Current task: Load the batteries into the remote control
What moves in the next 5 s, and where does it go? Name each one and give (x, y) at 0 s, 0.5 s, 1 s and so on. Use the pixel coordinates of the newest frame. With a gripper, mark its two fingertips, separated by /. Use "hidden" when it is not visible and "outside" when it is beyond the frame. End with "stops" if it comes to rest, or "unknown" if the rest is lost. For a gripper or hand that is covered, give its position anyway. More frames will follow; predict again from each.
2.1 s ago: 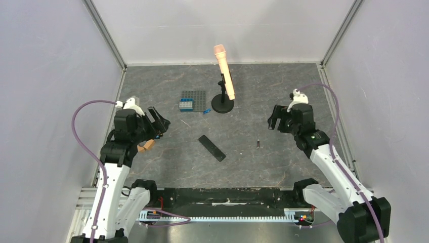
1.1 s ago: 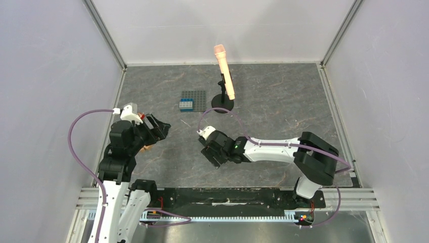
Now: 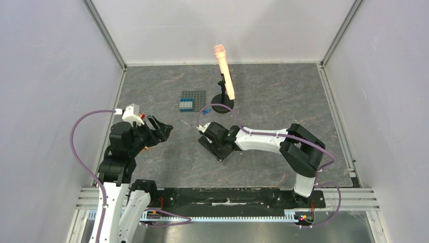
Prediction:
black remote control: (210, 148) (208, 146) (196, 138) (193, 138) (192, 136) (192, 137) (191, 138) (190, 138) (190, 143) (193, 144) (199, 140)
robot's left gripper: (158, 131)/(171, 126) (171, 130)/(181, 126) (182, 130)/(186, 125) (186, 127)/(187, 123) (189, 128)/(188, 124) (190, 127)/(189, 125) (190, 129)/(189, 126) (186, 131)/(187, 126) (186, 138)/(187, 132) (185, 141)/(186, 135) (182, 138)/(189, 132)
robot's right gripper: (219, 158)/(224, 154) (217, 159)/(221, 155) (204, 152)/(207, 151) (200, 151)/(202, 152) (199, 150)/(200, 152) (198, 151)/(199, 153) (198, 152)/(199, 154) (196, 143)/(204, 141) (196, 149)/(205, 143) (199, 152)/(200, 151) (210, 145)/(212, 145)

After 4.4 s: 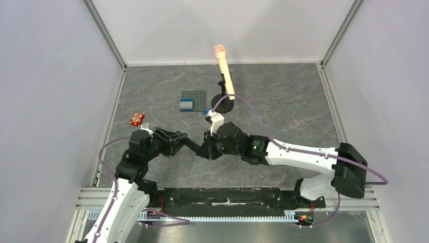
black remote control: (192, 144) (198, 139) (206, 146) (202, 154) (201, 152) (199, 144) (197, 135) (197, 123) (193, 125) (192, 134) (195, 139)
black battery cover: (201, 152) hidden hidden hidden hidden hidden (208, 123) (203, 109) (200, 109) (195, 119) (198, 149)
robot's left gripper: (185, 141)/(186, 134) (183, 140)/(189, 133) (184, 130)/(192, 131) (199, 144)/(202, 151) (205, 151)/(208, 156) (206, 154)/(206, 154) (205, 131)/(205, 131) (203, 115)/(203, 114) (199, 115)/(199, 115) (197, 118)/(200, 117) (204, 136)/(205, 138)
robot's right gripper: (199, 152)/(199, 151) (208, 146)/(209, 146) (217, 150)/(218, 148) (213, 155)/(213, 153) (212, 153)/(212, 152) (208, 156)/(210, 146) (208, 146)/(216, 134) (191, 143)/(195, 139) (186, 136)/(186, 136) (188, 151)/(188, 150) (196, 156)/(196, 155)

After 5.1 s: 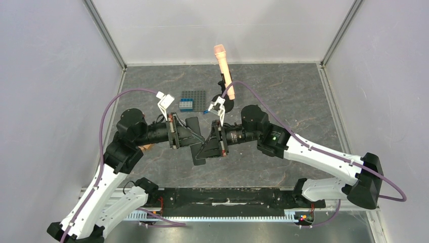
black remote control: (196, 141) (195, 133) (191, 124) (188, 123) (187, 126) (185, 128) (184, 129) (184, 130) (188, 132) (192, 135) (190, 138)
black battery cover: (198, 157) (201, 148) (202, 136) (199, 134) (199, 136) (199, 137) (198, 139) (198, 139) (202, 141) (205, 144) (203, 145)
robot's left gripper: (204, 138)/(204, 139) (203, 126)/(204, 126) (197, 116)/(197, 115) (193, 116)/(193, 114) (188, 124)/(188, 124) (193, 123)/(193, 123) (192, 122)/(193, 121) (192, 122)/(192, 122) (193, 122)/(193, 121) (197, 128)/(197, 127) (194, 132)/(194, 131)
robot's right gripper: (197, 155)/(197, 155) (198, 148)/(200, 143) (197, 127)/(199, 127) (194, 130)/(194, 130) (193, 134)/(193, 134) (192, 136)/(192, 136) (192, 135)/(193, 135) (193, 135)/(193, 135) (191, 134)/(191, 134) (197, 140)/(197, 141) (196, 143)/(196, 143)

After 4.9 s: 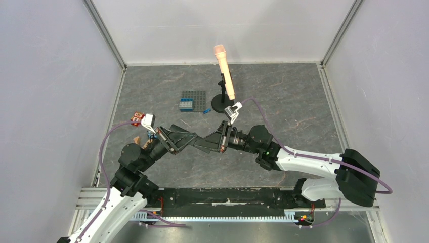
black remote control: (191, 139) (186, 131) (182, 128) (180, 128) (181, 131) (184, 134) (185, 134) (181, 135) (187, 135) (199, 129) (208, 127)
black battery cover: (204, 146) (200, 136) (196, 131) (195, 132) (196, 135) (197, 138) (197, 139) (201, 136) (226, 142) (231, 144) (232, 144)
robot's left gripper: (194, 132)/(194, 131) (187, 123)/(187, 123) (185, 122)/(185, 121) (184, 122)/(184, 122) (185, 126)/(185, 125) (186, 128)/(187, 128) (187, 129)/(188, 128) (184, 133)/(185, 132) (189, 132)/(191, 132) (203, 122)/(204, 122) (216, 127)/(217, 128)
robot's right gripper: (196, 143)/(196, 143) (198, 140)/(199, 141) (199, 140)/(201, 142) (194, 137)/(199, 140) (195, 136)/(199, 139) (200, 139)/(201, 140) (200, 140)/(201, 141) (204, 135)/(204, 135) (227, 143)/(227, 143) (237, 141)/(244, 143) (253, 140)/(262, 142)

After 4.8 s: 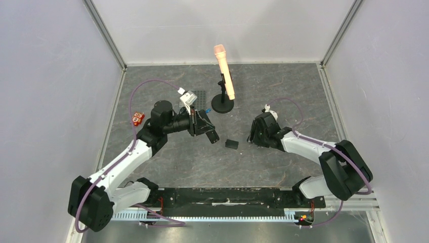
small dark battery: hidden hidden hidden hidden hidden (250, 118) (228, 122) (220, 127) (218, 131) (217, 135) (217, 136)
robot's right gripper: (249, 140)/(257, 142) (257, 141)/(266, 142) (275, 143)/(291, 148) (281, 146)/(292, 151) (287, 147)/(287, 147) (258, 127)/(259, 127) (227, 117)/(228, 116) (215, 130)/(215, 130) (215, 132)/(216, 132) stops

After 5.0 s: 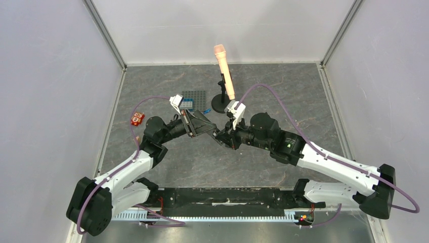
robot's right gripper: (216, 136)/(217, 135) (215, 137)/(217, 134) (214, 138)/(219, 131) (215, 132)/(231, 121) (209, 131)/(219, 133) (208, 126)/(215, 129) (207, 127)/(213, 131) (209, 130)/(213, 132) (209, 130)/(214, 134) (215, 129)/(223, 131) (222, 137)/(231, 135)

